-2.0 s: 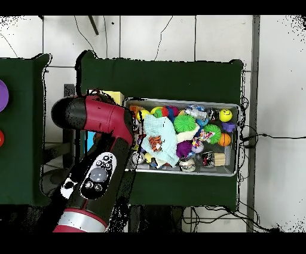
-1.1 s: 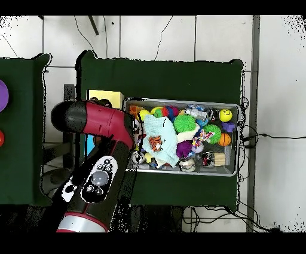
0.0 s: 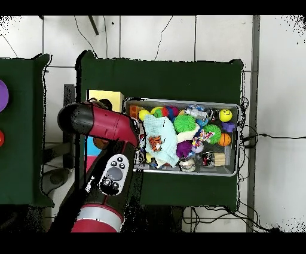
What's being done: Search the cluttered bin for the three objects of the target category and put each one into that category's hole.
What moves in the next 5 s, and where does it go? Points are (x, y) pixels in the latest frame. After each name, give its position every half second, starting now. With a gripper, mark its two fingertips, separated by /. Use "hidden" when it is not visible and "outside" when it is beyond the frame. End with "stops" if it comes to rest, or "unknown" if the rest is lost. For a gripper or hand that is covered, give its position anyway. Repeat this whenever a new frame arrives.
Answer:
gripper: (104, 107)/(104, 107) (102, 106)/(102, 106) (102, 107)/(102, 107) (104, 108)/(104, 108) (104, 108)/(104, 108) (104, 107)/(104, 107) (102, 100)/(102, 100) (126, 94)/(126, 94) (158, 108)/(158, 108) (167, 114)/(175, 121) (176, 117)/(184, 124)

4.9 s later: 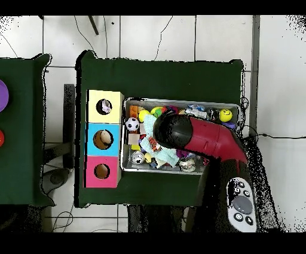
gripper: (174, 117)/(182, 123) (188, 122)/(196, 129) (193, 134)/(201, 140) (193, 143)/(201, 149) (196, 149)/(203, 154) (202, 153)/(209, 158) (202, 155)/(209, 160) (203, 145)/(211, 149) (201, 139)/(209, 144) (198, 136)/(205, 140) (200, 133)/(207, 137)

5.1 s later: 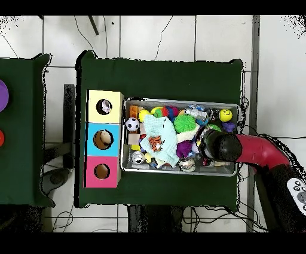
colorful patterned wrapper: (202, 139) (206, 135) (209, 128) (204, 119) (188, 109) (150, 100) (114, 105) (94, 111) (99, 106) (110, 98) (113, 97)
gripper: (201, 132)/(209, 136) (209, 132)/(209, 132) (214, 129)/(214, 129) (211, 120)/(211, 120) (188, 110)/(188, 110) (152, 102)/(152, 102) (107, 108)/(107, 108) (90, 113)/(90, 113) (102, 106)/(102, 106) (110, 98)/(111, 99) (110, 92)/(118, 99)

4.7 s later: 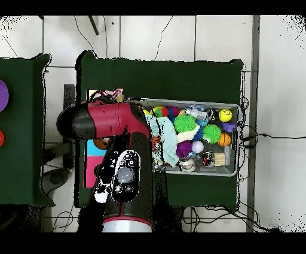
colorful patterned wrapper: (112, 96) (113, 97) (114, 97) (115, 97) (116, 98) (116, 98) (116, 99) (114, 102) (113, 105) stops
gripper: (111, 94)/(115, 98) (109, 92)/(117, 99) (107, 89)/(116, 97) (110, 86)/(118, 94) (114, 89)/(120, 94) (119, 91)/(119, 91) (120, 94)/(120, 94) (120, 102)/(120, 102) (119, 105)/(119, 105) (118, 105)/(118, 105) (116, 102)/(116, 102)

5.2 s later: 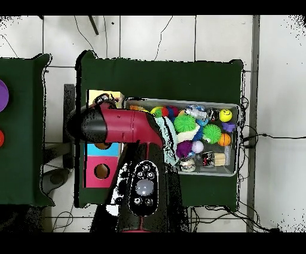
colorful patterned wrapper: (112, 104) (111, 104) (109, 104) (107, 105) (106, 105) (104, 105) hidden hidden hidden hidden hidden
gripper: (115, 101)/(115, 101) (113, 101)/(113, 101) (107, 105)/(107, 105) (103, 110)/(103, 110) (105, 110)/(105, 110) (105, 108)/(105, 108) (104, 109)/(104, 109) (101, 107)/(101, 107) stops

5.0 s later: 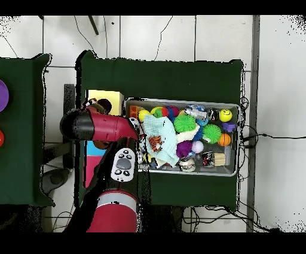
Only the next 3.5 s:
gripper: (100, 106)/(100, 106) (100, 109)/(100, 109) (101, 108)/(101, 108) (123, 99)/(123, 99) (156, 94)/(156, 94) (173, 97)/(173, 97) (173, 99)/(173, 99) (170, 99)/(170, 99)

